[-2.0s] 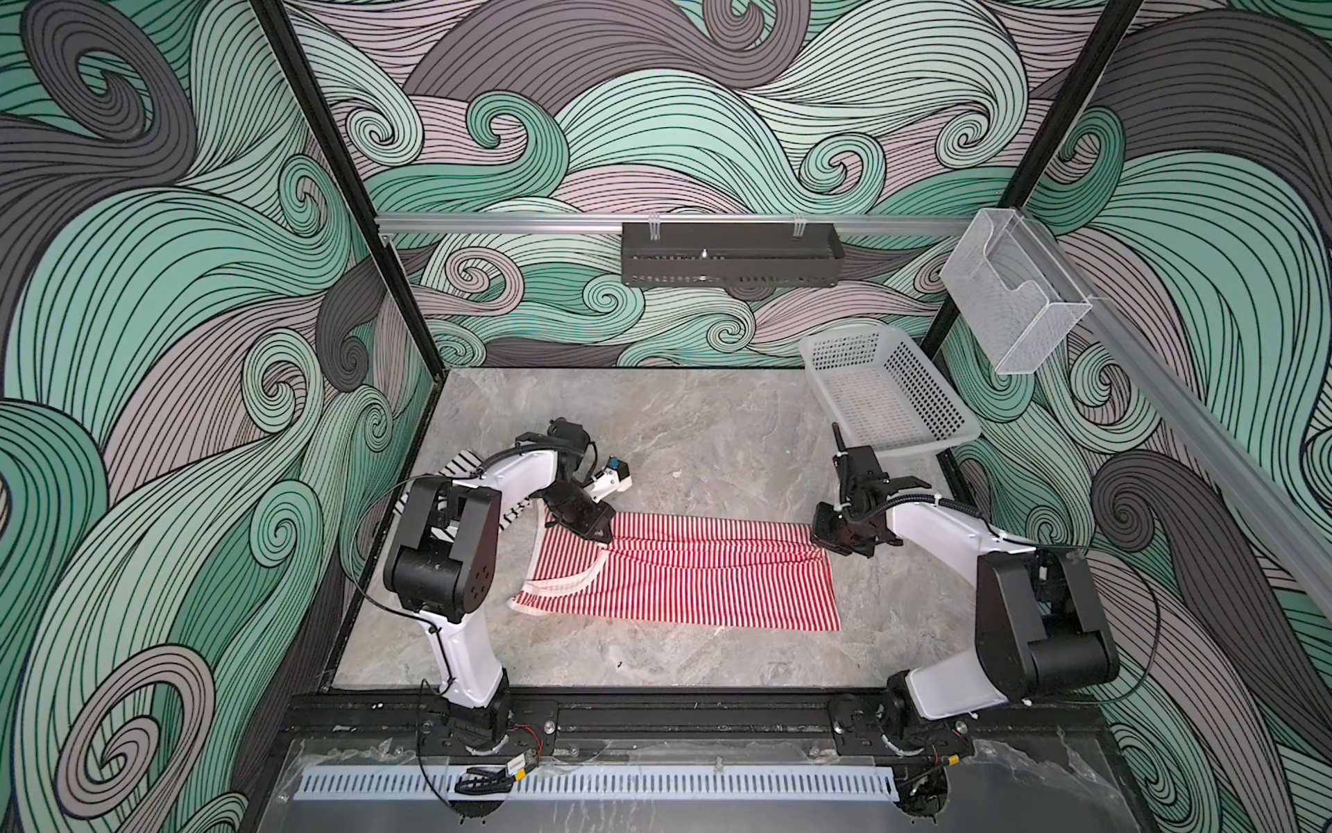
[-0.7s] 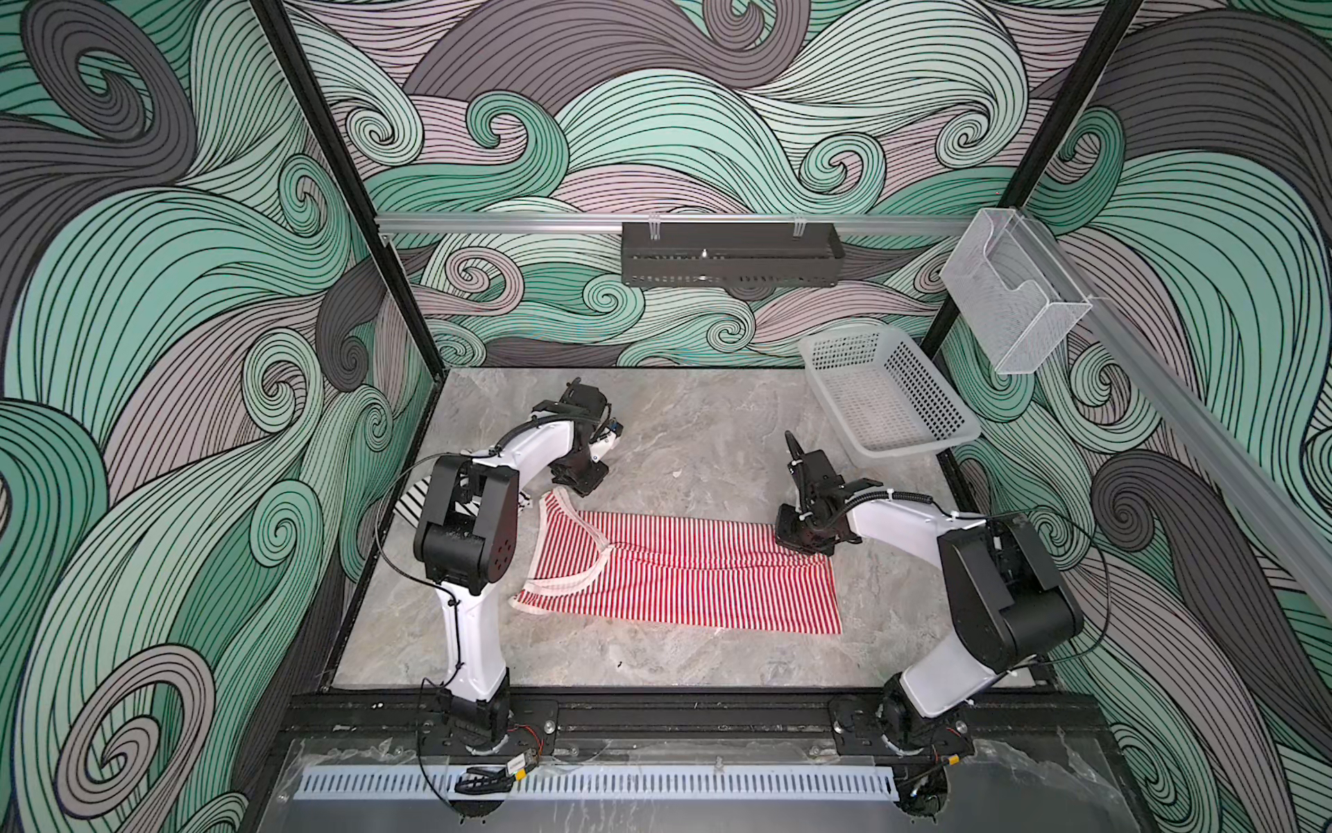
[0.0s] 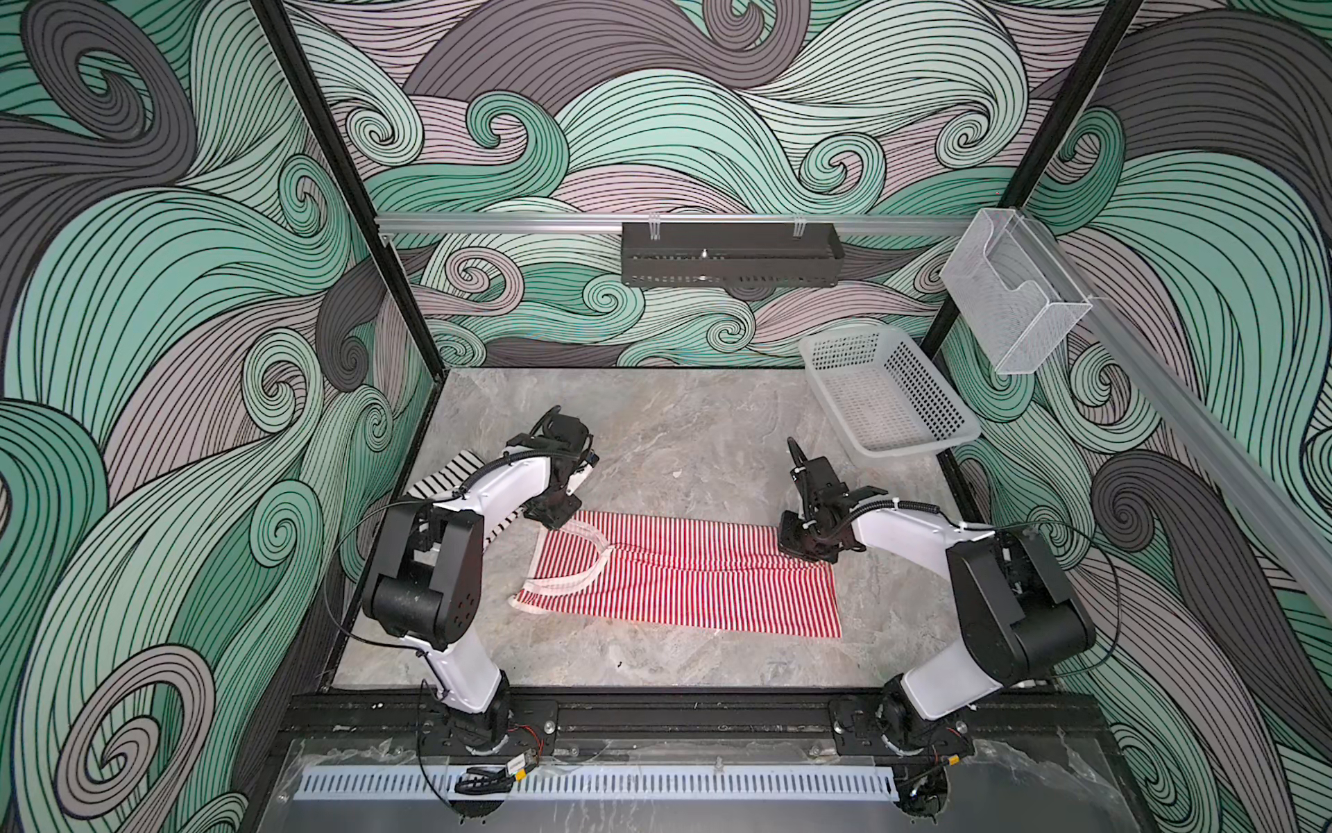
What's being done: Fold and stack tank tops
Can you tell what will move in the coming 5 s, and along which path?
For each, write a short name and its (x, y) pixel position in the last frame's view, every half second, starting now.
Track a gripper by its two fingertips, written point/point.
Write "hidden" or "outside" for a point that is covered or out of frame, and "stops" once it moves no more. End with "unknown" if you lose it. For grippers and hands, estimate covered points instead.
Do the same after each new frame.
red-striped tank top: (681, 573) (681, 573) (682, 573) (682, 572) (681, 571) (684, 556) (704, 530) (713, 539) (720, 545) (704, 535) (669, 517)
robot's left gripper: (538, 506)/(553, 519) (524, 520)/(537, 534) (518, 519)/(532, 532) (554, 501)/(568, 512) (545, 532)/(558, 542) (562, 497)/(574, 507) (609, 419)/(619, 430) (619, 434)/(631, 448) (638, 504)/(648, 516) (632, 462)/(642, 475) (629, 417)/(640, 431)
robot's right gripper: (784, 549)/(789, 550) (794, 557)/(799, 558) (797, 557)/(802, 559) (801, 557)/(802, 558) (799, 557)/(800, 557) (800, 556)/(801, 556) (788, 571)/(789, 571) (798, 544)/(802, 546) (799, 554)/(803, 555) (774, 582)/(777, 583) (698, 592)/(701, 593)

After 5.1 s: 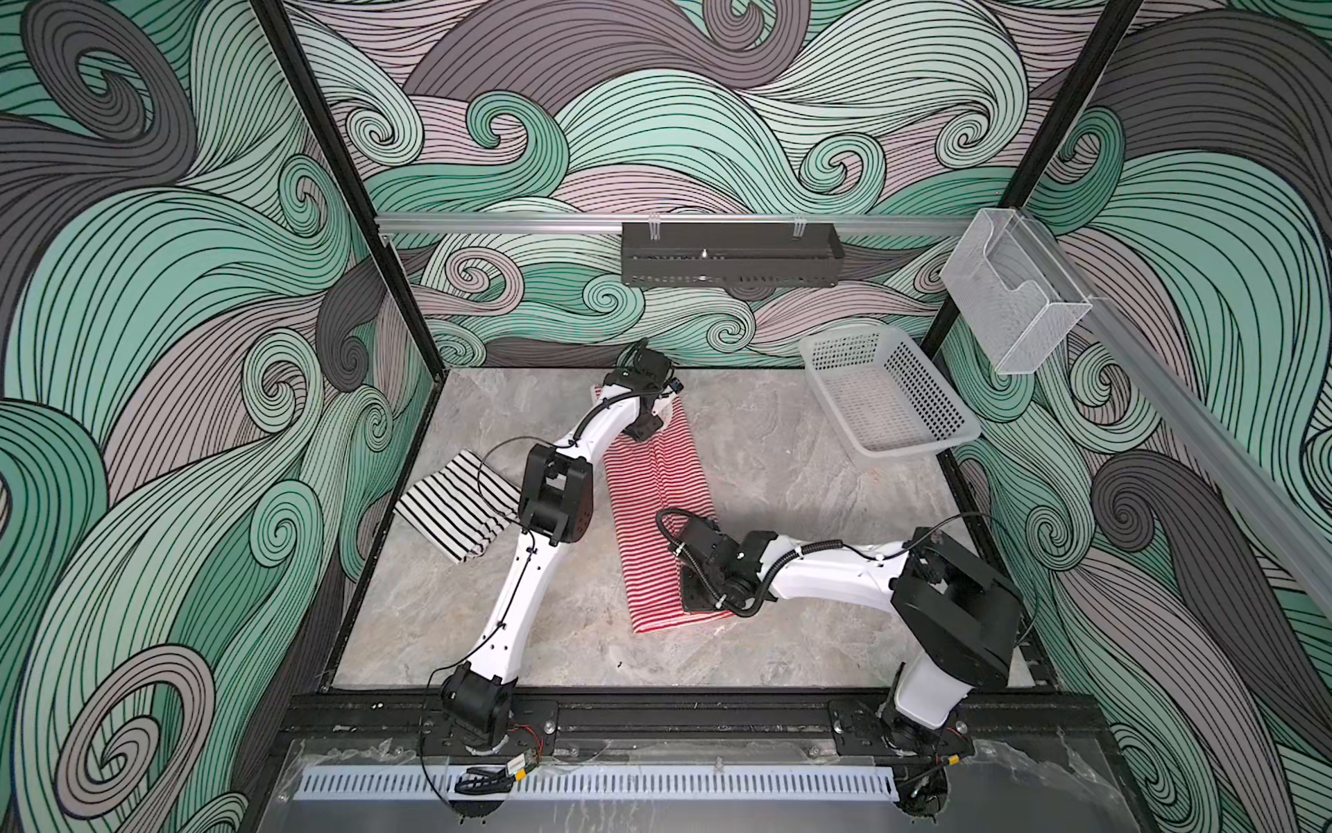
robot's left gripper: (628, 416)/(639, 429) (617, 452)/(630, 469) (618, 557)/(626, 579) (640, 579)/(645, 605) (644, 608)/(648, 636) (642, 623)/(644, 651) (645, 631)/(645, 640) (664, 643)/(664, 644) (671, 611)/(671, 612) (645, 520)/(646, 521) (622, 498)/(622, 499)
robot's right gripper: (693, 598)/(697, 598) (729, 586)/(751, 589) (724, 604)/(743, 609) (730, 610)/(746, 615) (734, 610)/(735, 610) (735, 610)/(735, 611) (738, 611)/(738, 611) (759, 599)/(760, 600) (751, 551)/(752, 551) (706, 491)/(707, 491) (687, 470)/(687, 470)

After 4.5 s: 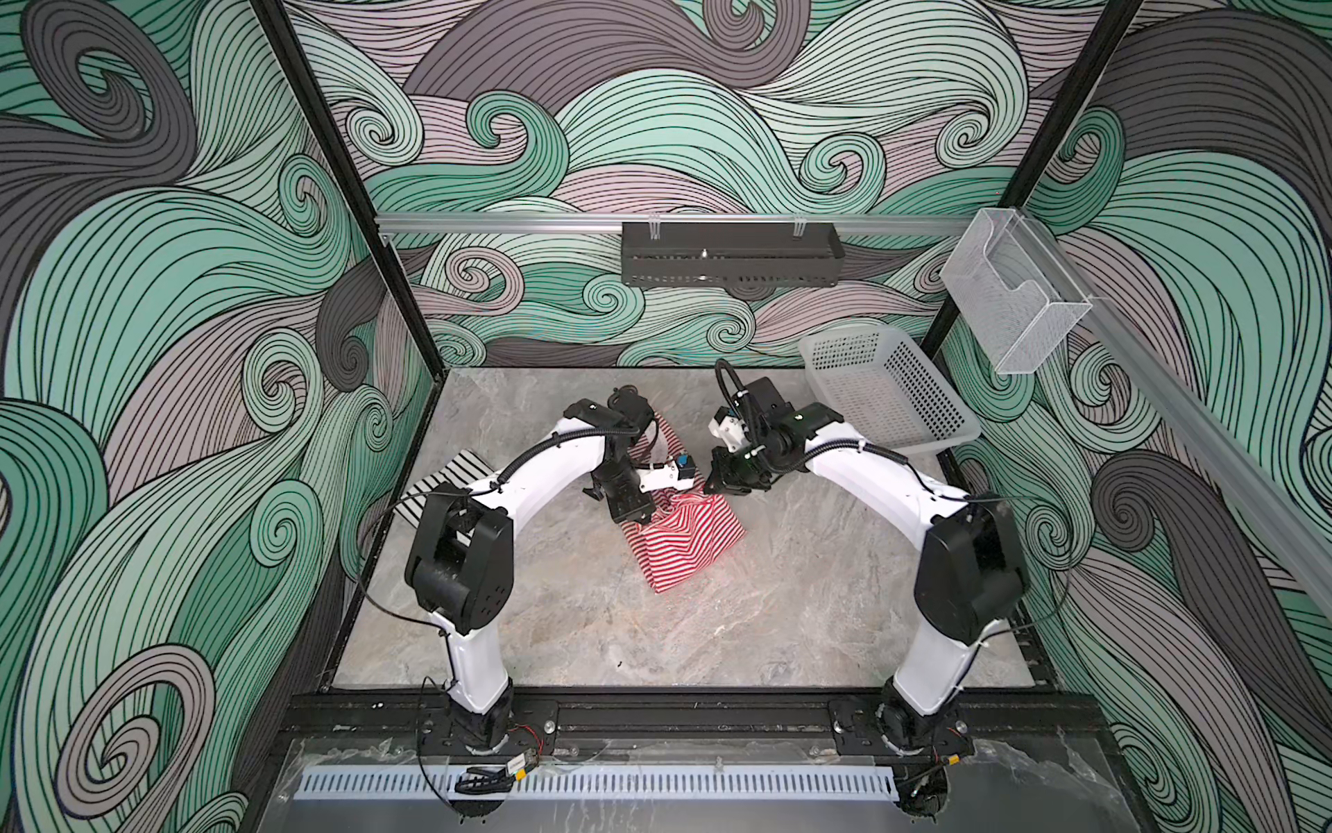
red-striped tank top: (674, 512) (668, 504) (661, 495) (660, 494) (661, 492) (676, 486) (675, 488) (668, 494) stops
robot's left gripper: (645, 520)/(646, 521) (622, 498)/(622, 499) (615, 482)/(618, 488) (616, 447)/(625, 457) (621, 479)/(627, 487) (608, 477)/(616, 485) (655, 494)/(662, 504) (644, 539)/(651, 549) (619, 545)/(631, 563) stops
robot's right gripper: (706, 491)/(707, 491) (687, 470)/(687, 470) (680, 459)/(694, 461) (688, 478)/(693, 479) (688, 485)/(689, 485) (706, 475)/(711, 476) (695, 453)/(700, 455) (714, 446)/(718, 449) (712, 505)/(733, 510) (723, 551)/(744, 559) (719, 535)/(730, 541)

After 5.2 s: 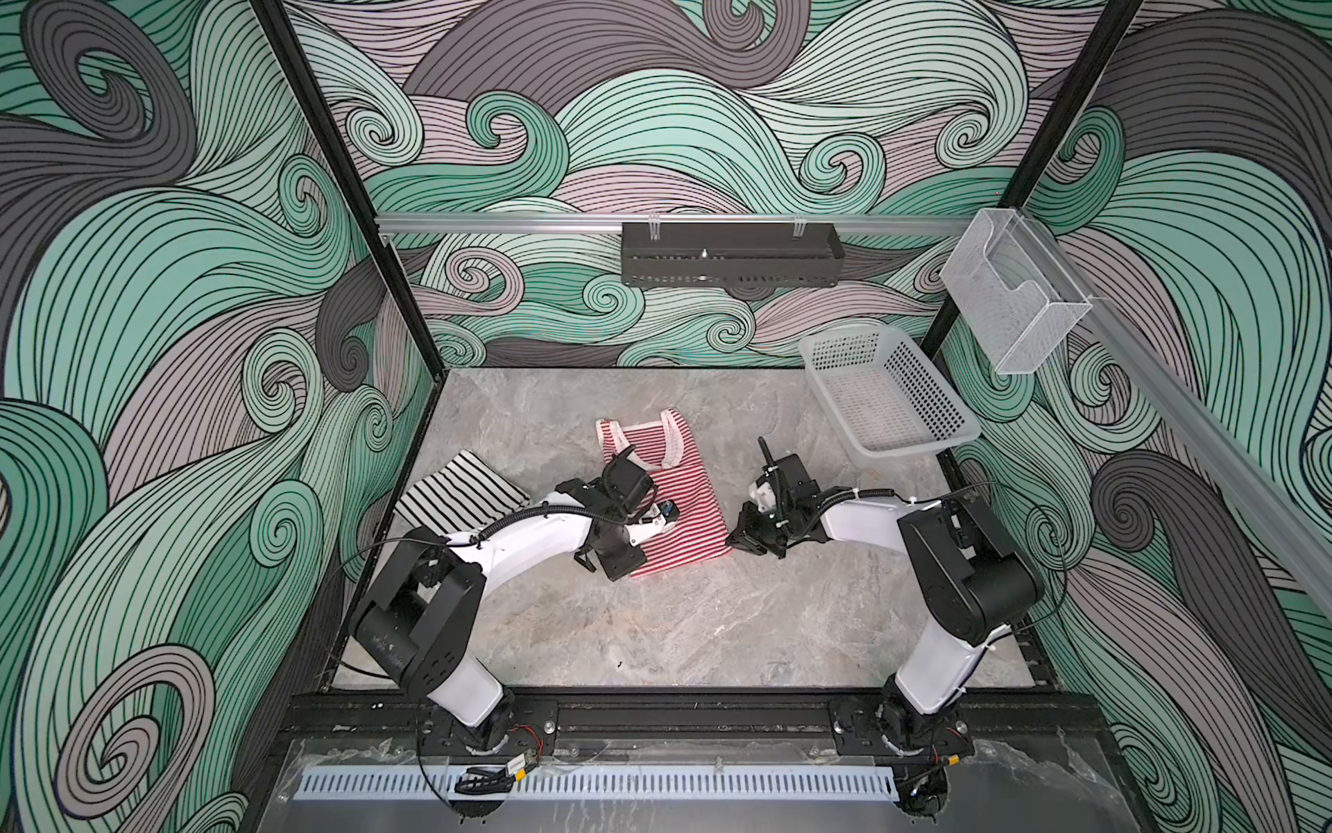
red-striped tank top: (664, 498) (664, 498) (665, 501) (675, 535) (675, 551) (659, 526) (643, 501) (637, 503) (635, 506) (659, 526) (672, 537)
robot's left gripper: (622, 546)/(634, 569) (633, 560)/(641, 586) (638, 574)/(638, 575) (676, 605)/(677, 606) (684, 589)/(684, 590) (639, 541)/(640, 542) (591, 516)/(592, 516) (584, 523)/(592, 527) (599, 495)/(609, 502) (628, 519)/(637, 527) (648, 514)/(657, 524)
robot's right gripper: (727, 543)/(728, 543) (726, 543)/(727, 544) (726, 543)/(726, 543) (755, 550)/(755, 550) (749, 506)/(750, 506) (676, 443)/(677, 443) (631, 432)/(632, 432) (635, 441)/(652, 448) (645, 467)/(649, 468) (690, 511)/(700, 513) (698, 526)/(708, 528)

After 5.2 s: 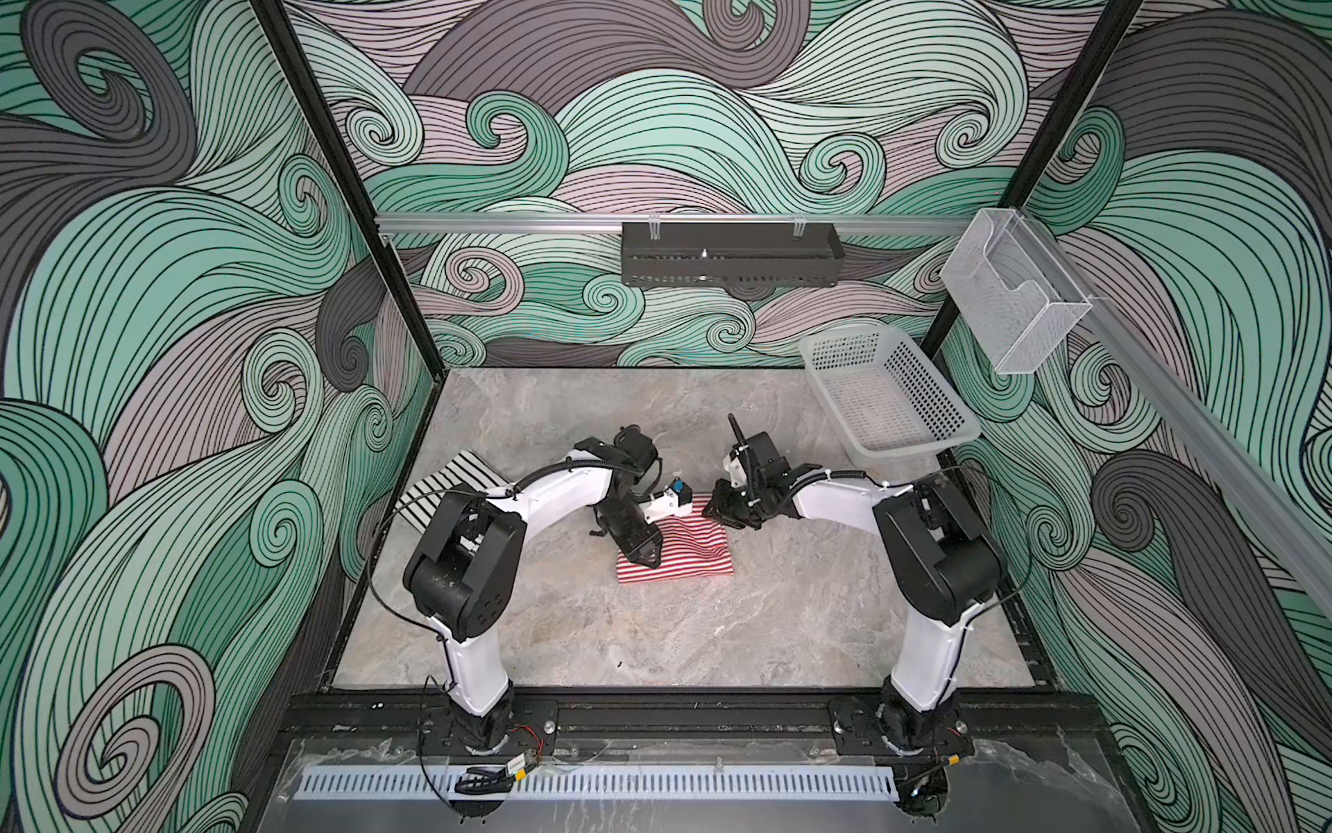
red-striped tank top: (672, 537) (681, 535) (676, 535) (673, 535) (671, 539) (669, 540) (669, 539) (699, 539) (714, 539) stops
black-striped tank top: (462, 506) (462, 506) (462, 506) (462, 506) (462, 506) (462, 506) (462, 506) (465, 511) (488, 515) (496, 517) (499, 522)
robot's left gripper: (649, 554)/(657, 565) (633, 580)/(641, 590) (641, 563)/(649, 573) (622, 553)/(631, 561) (618, 557)/(626, 565) (613, 557)/(622, 566) (512, 488)/(526, 492) (477, 521)/(490, 525) (582, 531)/(592, 535) (607, 507)/(618, 511) (499, 551)/(512, 557)
robot's right gripper: (702, 514)/(708, 517) (714, 510)/(721, 514) (688, 522)/(696, 530) (677, 528)/(682, 536) (697, 554)/(706, 561) (686, 551)/(697, 556) (667, 561)/(678, 567) (705, 556)/(716, 562) (741, 560)/(753, 566) (756, 566)/(770, 573) (744, 561)/(758, 568)

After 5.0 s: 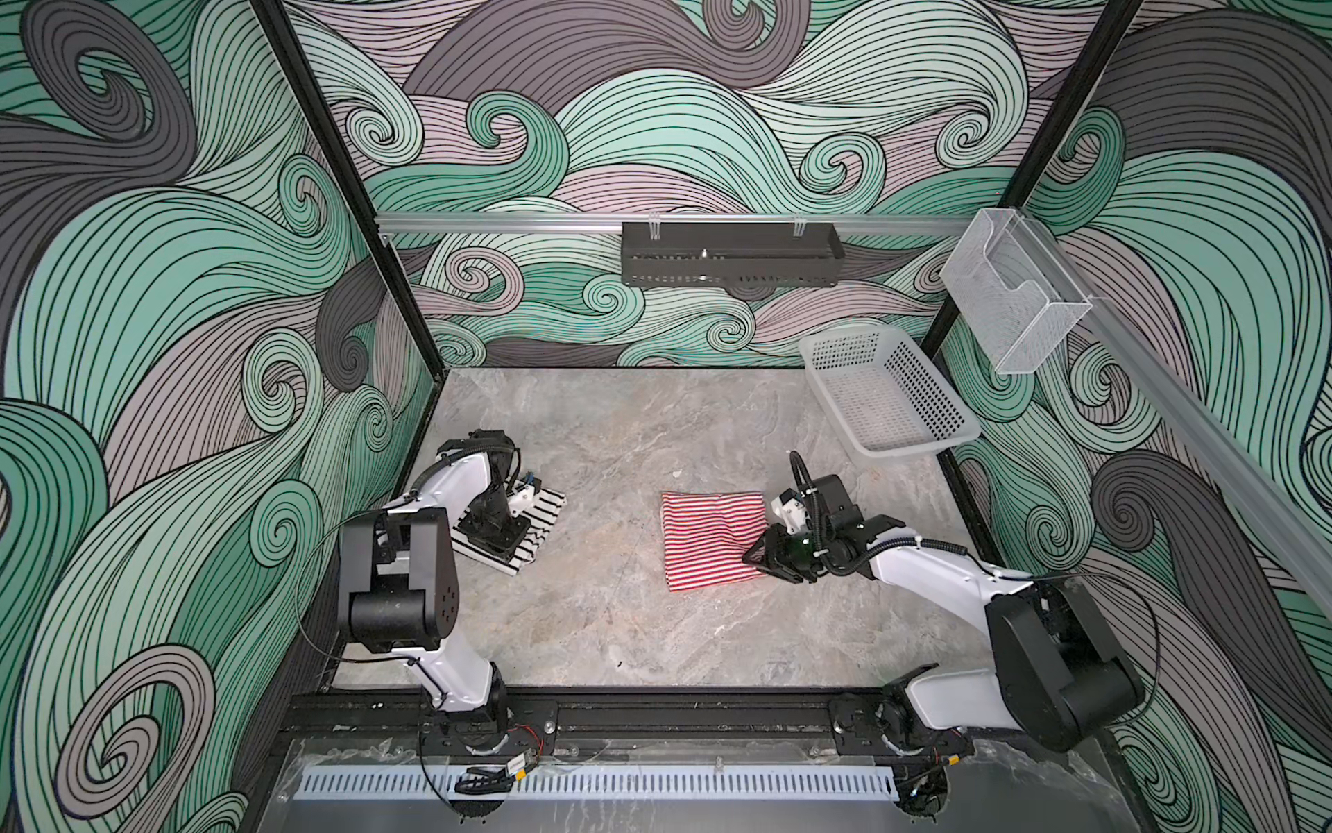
red-striped tank top: (716, 539) (716, 539) (718, 539) (718, 539) (718, 539) (719, 540) (726, 546) (737, 554) (738, 556) (735, 551) (726, 541)
black-striped tank top: (499, 523) (504, 523) (579, 525) (590, 537) stops
robot's left gripper: (498, 553)/(511, 559) (536, 550)/(547, 557) (613, 546)/(624, 552) (621, 566)/(631, 572) (637, 527)/(650, 535) (655, 496)/(671, 503) (659, 479)/(679, 488) (679, 502)/(698, 509) (691, 516)/(710, 522) (704, 521)/(710, 523) (694, 498)/(697, 499)
robot's right gripper: (743, 560)/(756, 567) (742, 553)/(755, 560) (749, 548)/(765, 558) (769, 574)/(793, 594) (769, 557)/(787, 578) (767, 559)/(776, 571) (778, 579)/(778, 579) (792, 591)/(792, 592) (792, 593)/(792, 594) (788, 590)/(788, 591) (770, 560)/(770, 561)

